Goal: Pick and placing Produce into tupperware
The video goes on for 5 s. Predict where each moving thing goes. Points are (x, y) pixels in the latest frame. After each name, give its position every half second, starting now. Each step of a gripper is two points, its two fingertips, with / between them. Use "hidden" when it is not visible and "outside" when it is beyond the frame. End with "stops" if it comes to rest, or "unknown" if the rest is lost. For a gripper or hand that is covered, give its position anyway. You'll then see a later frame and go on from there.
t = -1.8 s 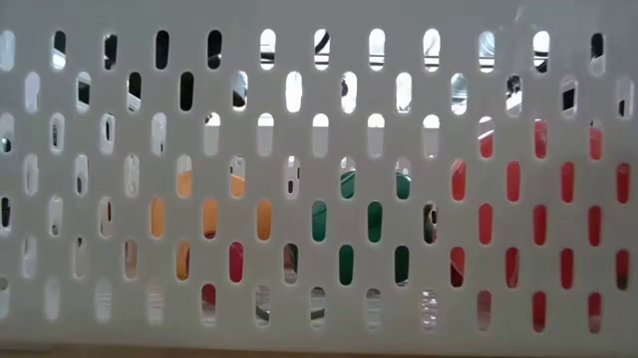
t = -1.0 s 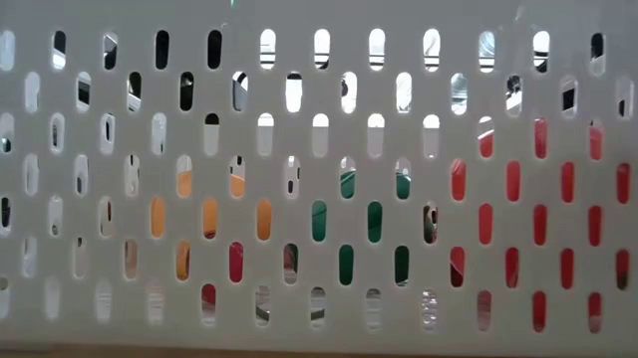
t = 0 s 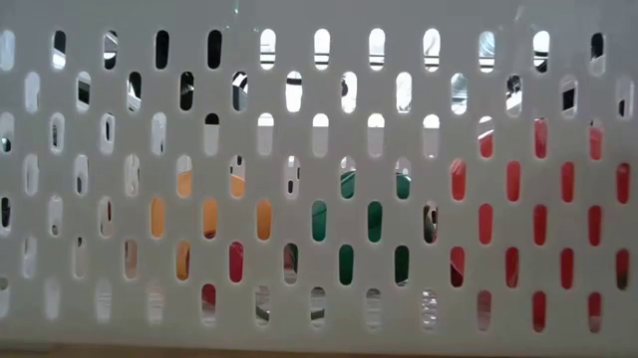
black robot gripper: (189, 145)/(237, 141) (190, 145)/(236, 141) (191, 145)/(235, 141) (195, 143)/(237, 139) (207, 139)/(249, 135) (195, 133)/(237, 129) outside outside outside outside outside

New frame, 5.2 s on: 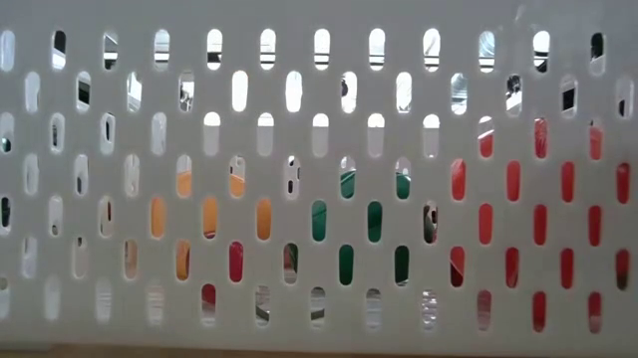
pink peach: hidden hidden hidden (257, 42) (265, 84) (275, 113) (279, 120) (267, 167) (249, 229) stops
yellow-orange fruit: (207, 223) (207, 223) (207, 223) (207, 223) (207, 223) (207, 223) (207, 223) (187, 225) (157, 229) (147, 236) (147, 236)
black robot gripper: outside outside outside (225, 28)/(293, 28) (233, 74)/(300, 70) (242, 103)/(309, 99) (244, 107)/(314, 103) (242, 107)/(316, 103) (241, 105)/(317, 103) outside outside

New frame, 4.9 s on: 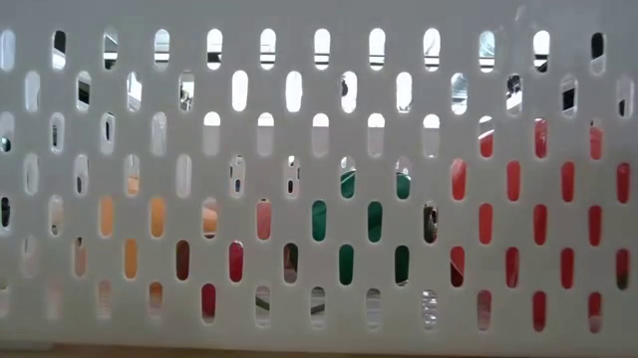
black robot gripper: outside outside outside outside outside (119, 67)/(159, 67) (99, 104)/(139, 102) (95, 112)/(135, 110) (91, 118)/(130, 117) (87, 124)/(126, 124) (85, 131)/(124, 131)

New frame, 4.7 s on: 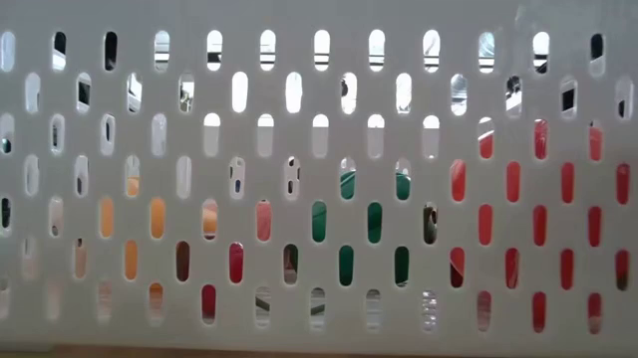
black robot gripper: (85, 127)/(124, 127) (85, 135)/(124, 135) (85, 143)/(124, 143) (87, 148)/(122, 148) (89, 149)/(120, 149) (91, 149)/(119, 149) (93, 149)/(118, 149) (94, 149)/(118, 149) (94, 149)/(118, 149) (93, 140)/(117, 140) (93, 117)/(117, 117)

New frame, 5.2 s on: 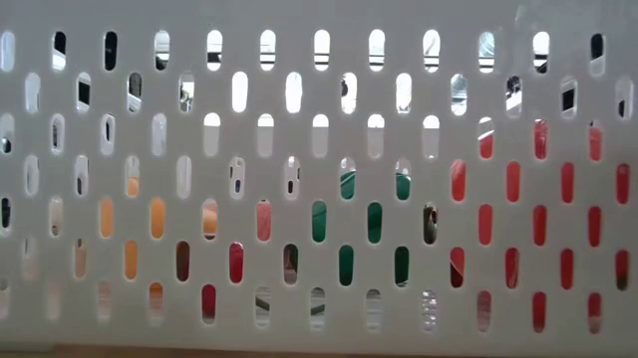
black robot gripper: (94, 107)/(118, 107) (104, 68)/(130, 68) outside outside outside outside outside outside outside (267, 84)/(296, 80) (272, 134)/(303, 132)

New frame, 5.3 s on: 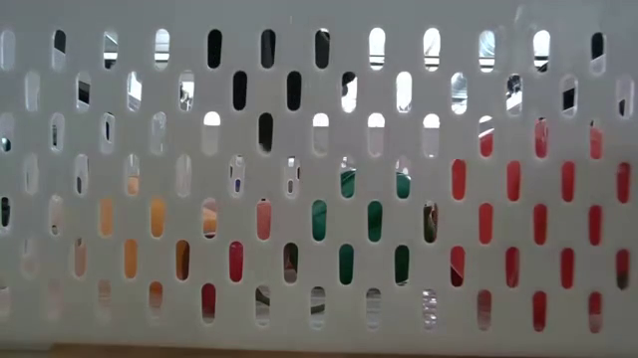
black robot gripper: (269, 157)/(303, 153) (279, 159)/(315, 153) (278, 151)/(312, 146) (276, 143)/(309, 139) (278, 123)/(310, 119) (291, 66)/(323, 64) outside outside outside outside (197, 64)/(225, 62)

